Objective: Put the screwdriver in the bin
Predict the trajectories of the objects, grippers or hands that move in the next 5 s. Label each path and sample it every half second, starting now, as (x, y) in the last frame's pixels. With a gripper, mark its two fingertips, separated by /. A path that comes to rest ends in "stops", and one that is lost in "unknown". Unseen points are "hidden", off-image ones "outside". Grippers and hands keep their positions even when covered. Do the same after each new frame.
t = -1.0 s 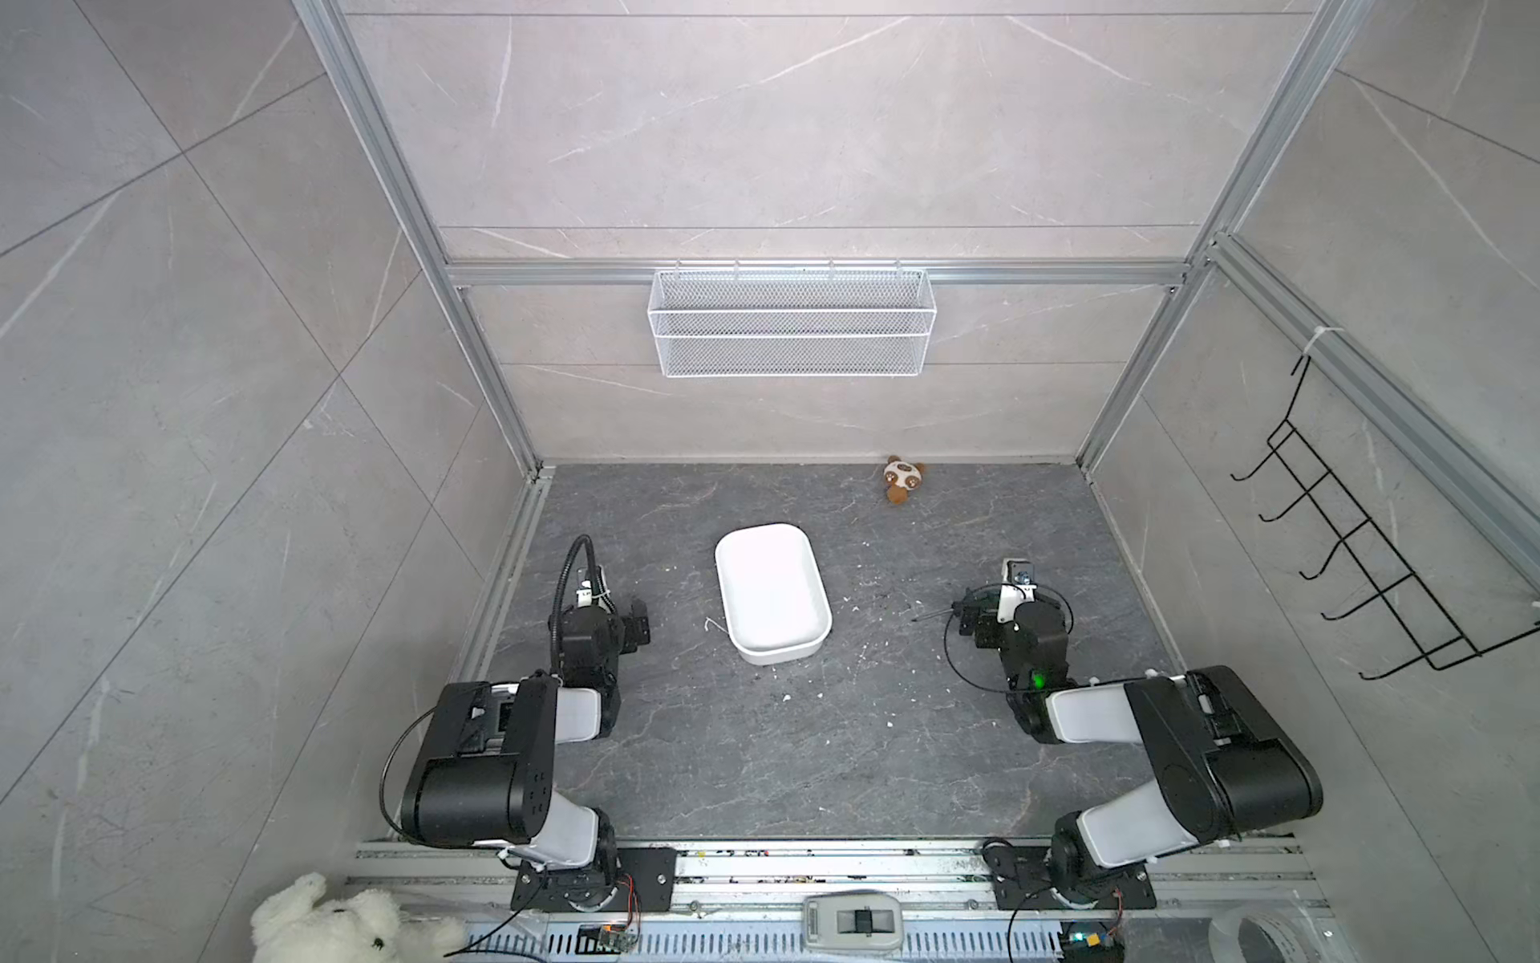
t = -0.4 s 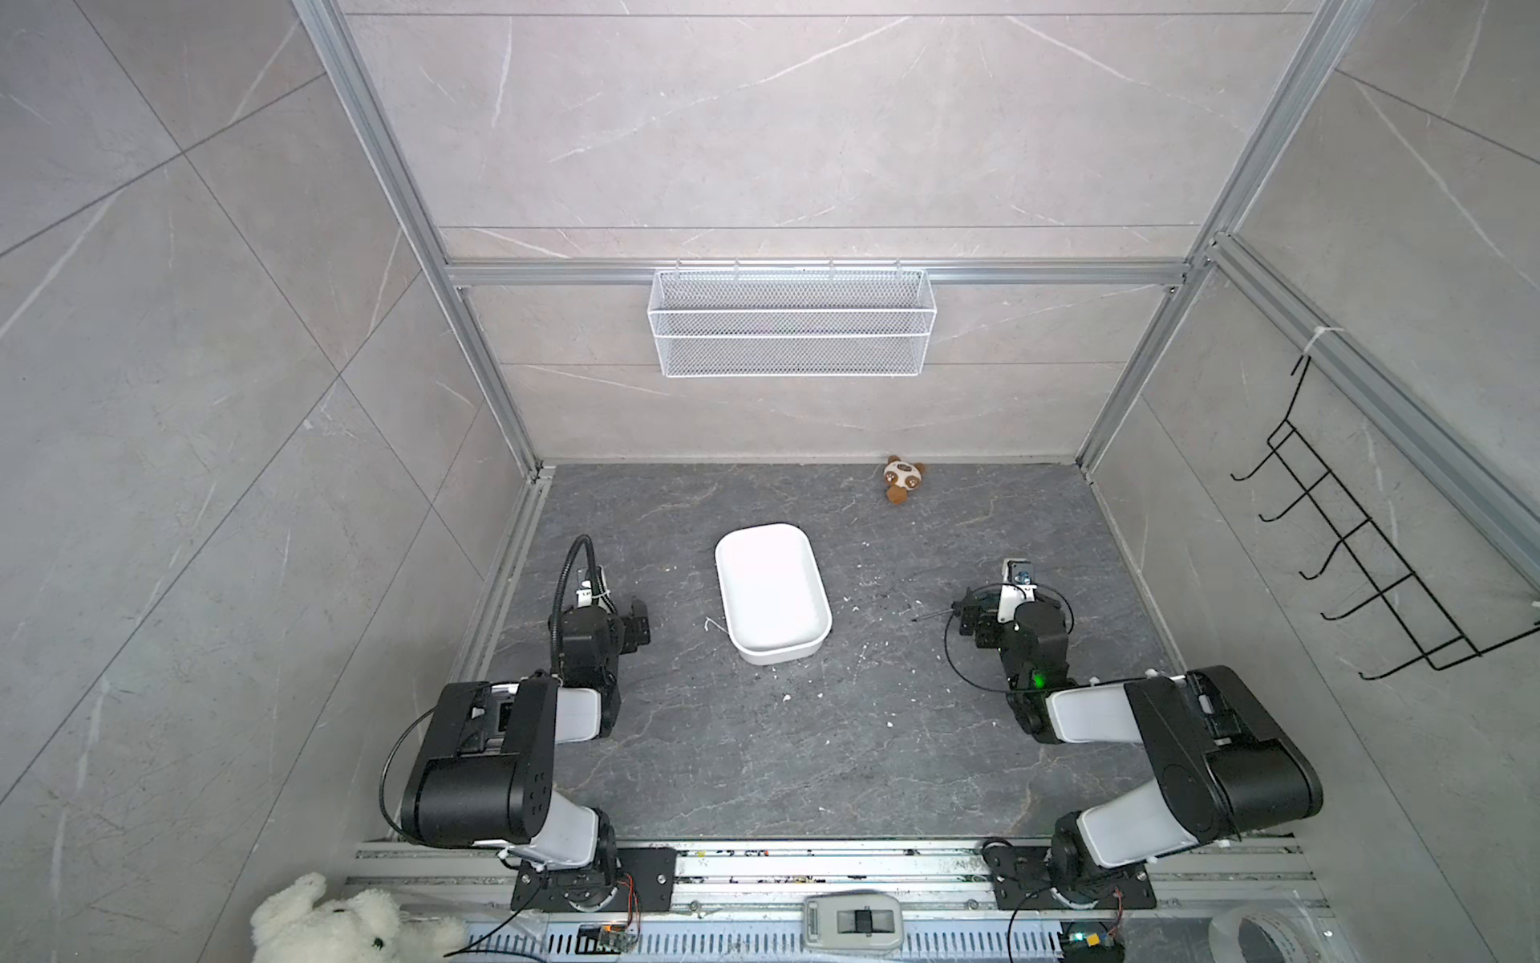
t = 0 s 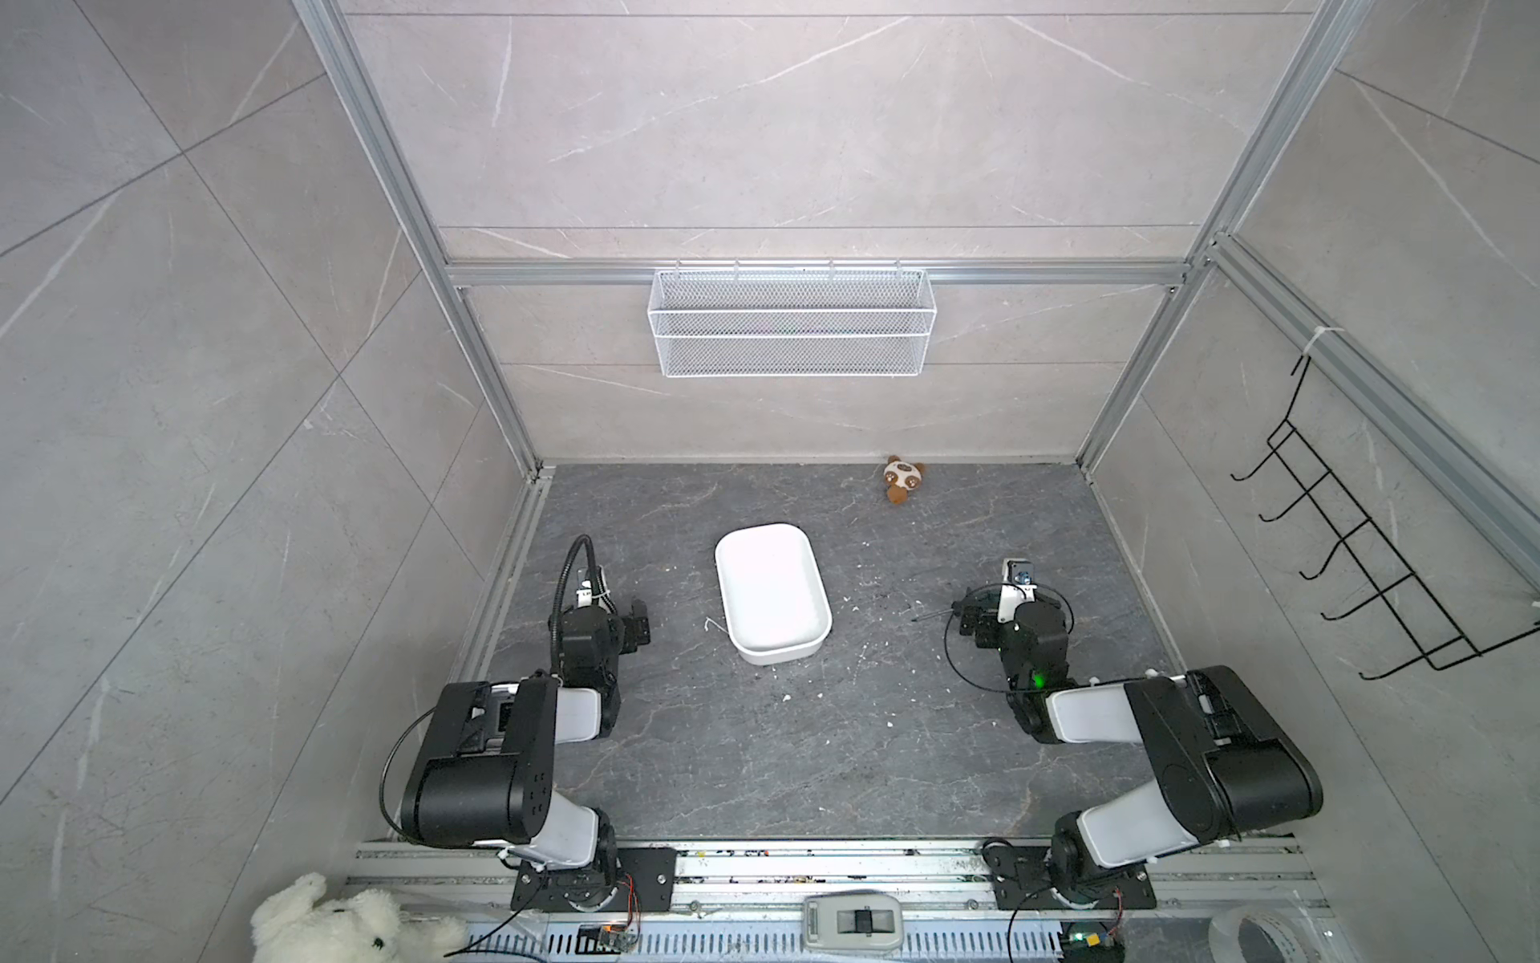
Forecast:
green-handled screwdriver: (970, 604) (970, 604) (970, 604) (970, 604) (970, 606) (970, 607) (970, 612) (973, 620) (950, 613) (818, 539) (795, 573)
left gripper: (573, 602)/(638, 602) (573, 602)/(638, 602) (573, 551)/(638, 554) (595, 589)/(654, 598) (599, 597)/(657, 607) (599, 598)/(656, 607) (593, 605)/(648, 612) (575, 616)/(630, 621) stops
right gripper: (970, 592)/(1039, 592) (975, 595)/(1044, 595) (1011, 554)/(1066, 551) (977, 600)/(1026, 628) (960, 615)/(1002, 647) (958, 612)/(999, 643) (965, 582)/(998, 620) (968, 606)/(989, 631) (947, 606)/(959, 617) (813, 534)/(826, 539) (788, 568)/(802, 571)

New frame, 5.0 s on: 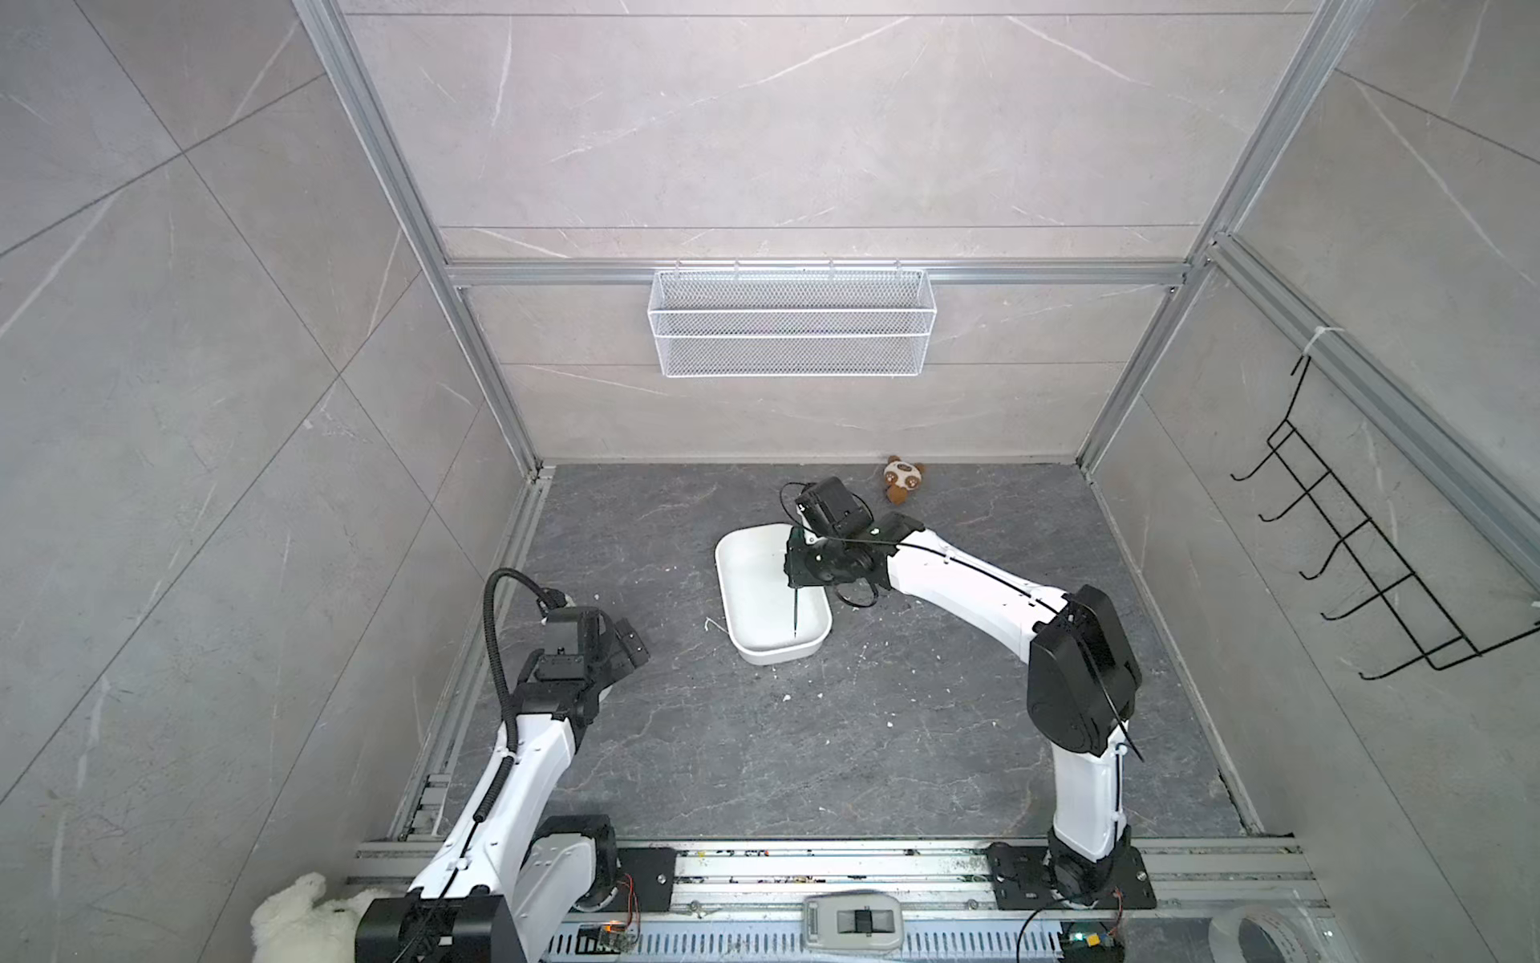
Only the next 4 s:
green-handled screwdriver: (796, 573) (778, 577) (769, 594) stops
left gripper: (575, 619)/(630, 624) (575, 619)/(630, 624) (575, 619)/(630, 624) (575, 619)/(630, 624) (575, 618)/(630, 623) (575, 617)/(630, 622) (575, 616)/(630, 619) (577, 613)/(634, 617) (569, 592)/(626, 592)
right gripper: (789, 568)/(804, 571) (770, 570)/(785, 572) (756, 579)/(781, 582) (751, 581)/(789, 585) (788, 586)/(830, 589) (886, 597)/(952, 586) (960, 592)/(1034, 590) stops

